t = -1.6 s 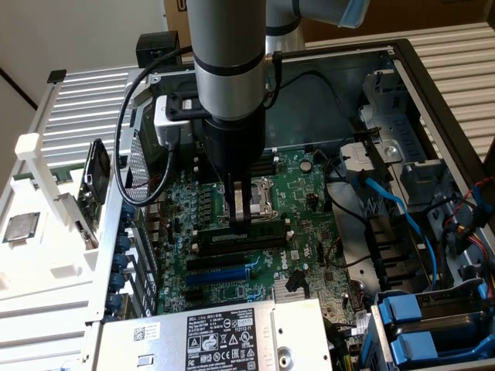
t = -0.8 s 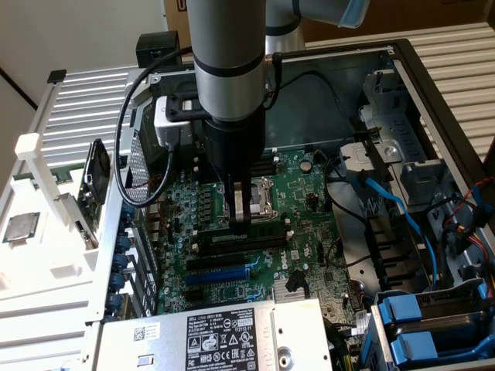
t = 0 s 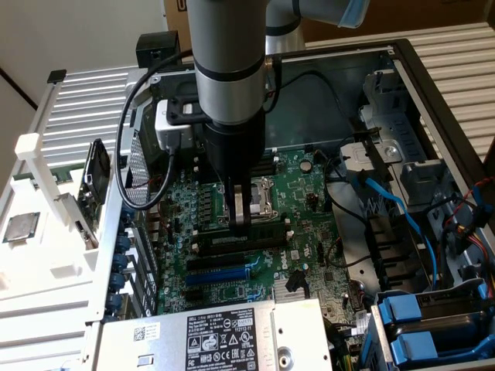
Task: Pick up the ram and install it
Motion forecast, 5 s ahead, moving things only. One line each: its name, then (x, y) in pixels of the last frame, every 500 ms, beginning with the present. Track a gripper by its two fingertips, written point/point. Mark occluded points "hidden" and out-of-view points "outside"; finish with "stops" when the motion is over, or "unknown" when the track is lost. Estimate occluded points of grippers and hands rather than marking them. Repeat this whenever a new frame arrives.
black gripper: (241, 237)/(241, 233) (241, 238)/(241, 233) (240, 237)/(240, 232) (240, 236)/(240, 228) (240, 234)/(239, 224) (240, 233)/(239, 220) (240, 231)/(239, 221) stops

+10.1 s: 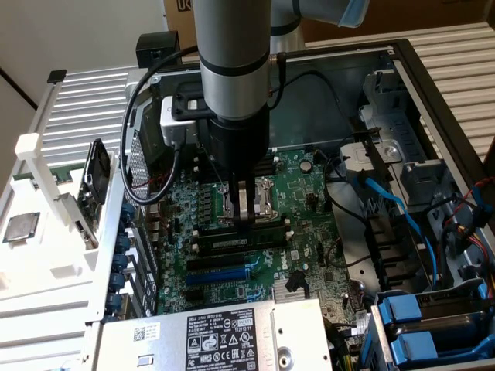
black gripper: (244, 233)/(244, 230) (244, 233)/(244, 230) (244, 233)/(244, 230) (244, 233)/(244, 230) (244, 234)/(244, 231) (244, 234)/(244, 231) (244, 234)/(244, 231) (244, 232)/(244, 229) (244, 227)/(244, 224) (243, 224)/(243, 221) (243, 222)/(243, 219)

